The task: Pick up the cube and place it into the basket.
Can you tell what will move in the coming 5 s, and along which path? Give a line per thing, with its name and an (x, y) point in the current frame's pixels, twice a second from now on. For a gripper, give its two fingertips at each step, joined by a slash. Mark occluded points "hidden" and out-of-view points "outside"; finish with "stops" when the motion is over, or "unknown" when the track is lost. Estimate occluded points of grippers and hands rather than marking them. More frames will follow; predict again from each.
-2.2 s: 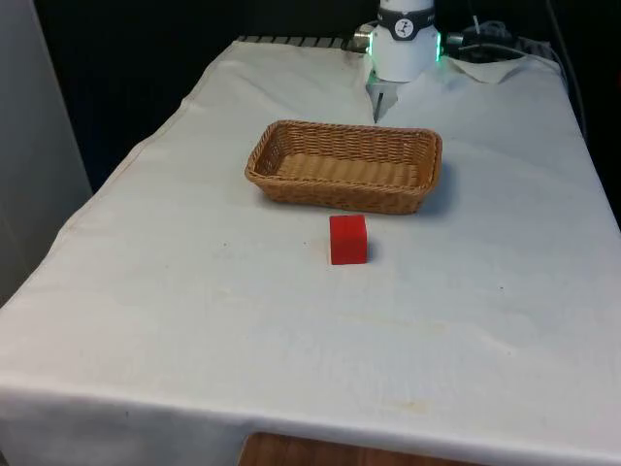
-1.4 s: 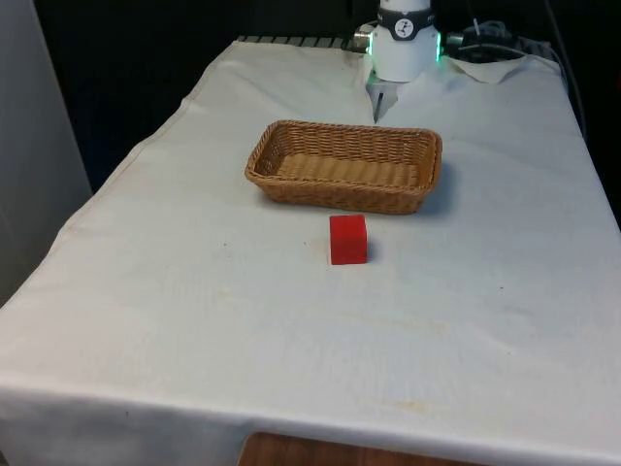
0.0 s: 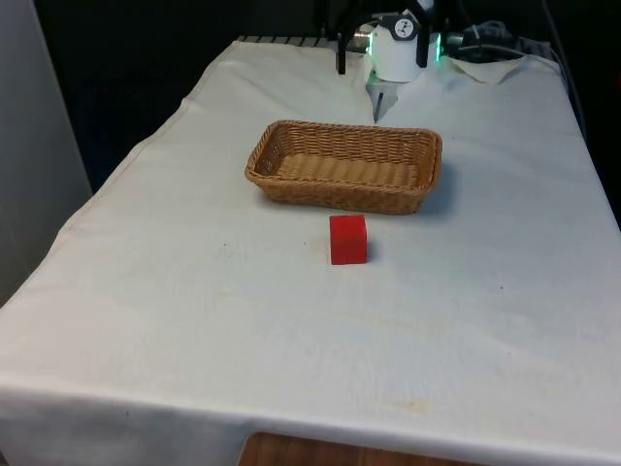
black robot gripper: (342, 72)/(422, 65) (330, 89)/(409, 82) (327, 108)/(405, 101) (326, 129)/(403, 123) (324, 149)/(400, 145) (323, 168)/(397, 165) (320, 182)/(393, 179) (318, 195)/(390, 193) (318, 209)/(389, 206) (318, 221)/(387, 218) (317, 224)/(387, 221)

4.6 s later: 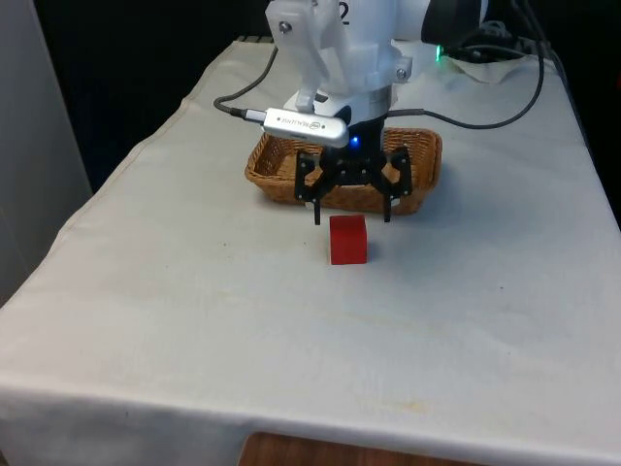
black robot gripper: (317, 223)/(387, 220) (317, 224)/(387, 221) (316, 224)/(386, 221) (316, 229)/(386, 227) (316, 234)/(386, 232) (316, 237)/(387, 235) (319, 233)/(389, 231) (321, 230)/(390, 227) (328, 229)/(397, 225) (336, 230)/(405, 225) (328, 229)/(397, 226)

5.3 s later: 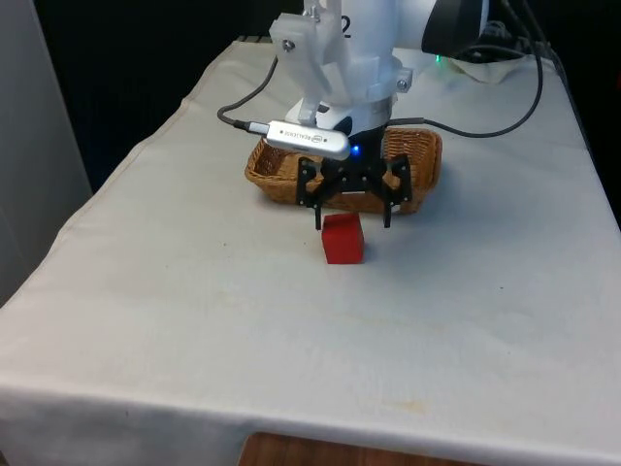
red cube: (343, 239) (349, 240) (349, 240) (349, 240) (349, 240) (349, 240) (349, 240) (351, 240) (355, 237) (359, 221) (363, 193)
black robot gripper: (318, 228)/(387, 226) (316, 228)/(385, 226) (312, 227)/(381, 225) (318, 227)/(387, 226) (319, 232)/(388, 231) (320, 239)/(389, 238) (321, 242)/(388, 241) (326, 245)/(382, 244) (335, 245)/(376, 244) (337, 230)/(380, 228) (340, 203)/(386, 201)

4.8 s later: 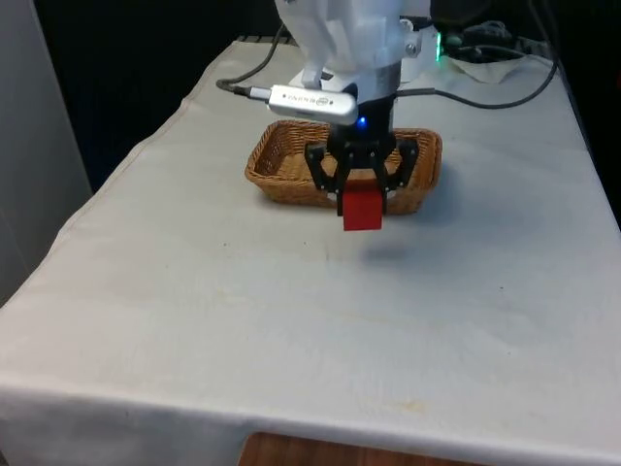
red cube: (362, 205) (365, 175) (367, 145) (370, 119) (373, 105) (371, 81) (372, 63) (372, 56) stops
black robot gripper: (340, 215)/(384, 213) (341, 186)/(388, 183) (343, 157)/(391, 154) (345, 131)/(395, 128) (347, 118)/(398, 114) (345, 95)/(396, 89) (346, 77)/(396, 71) (347, 69)/(396, 63) (347, 67)/(394, 61) stops

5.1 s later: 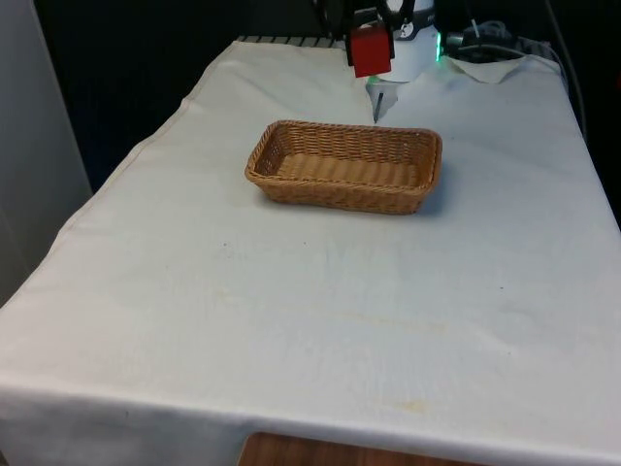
red cube: (371, 51) (371, 58) (365, 64) (359, 71) (353, 77) (353, 95) (352, 117) (350, 137) (347, 154) (343, 163) (343, 163)
black robot gripper: (350, 65)/(392, 57) (352, 70)/(392, 63) (346, 75)/(386, 70) (341, 81)/(380, 77) (335, 86)/(374, 84) (336, 103)/(373, 103) (335, 125)/(371, 125) (332, 144)/(368, 145) (329, 160)/(364, 162) (322, 167)/(368, 169) (316, 162)/(374, 165)

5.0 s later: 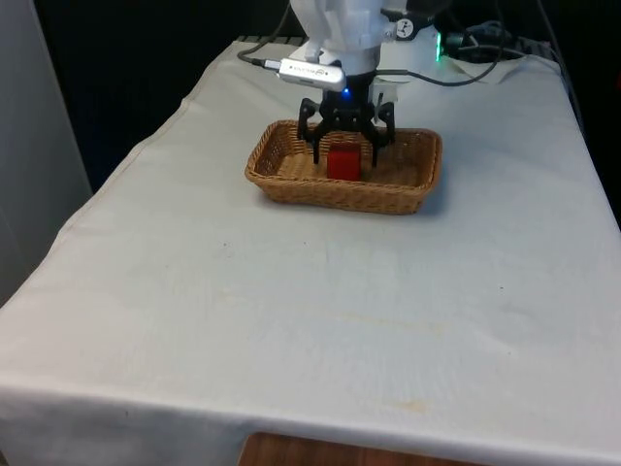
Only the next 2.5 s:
black robot gripper: (316, 162)/(374, 165) (317, 143)/(376, 145) (318, 130)/(378, 131) (319, 105)/(383, 105) (320, 83)/(386, 81) (319, 64)/(387, 61)

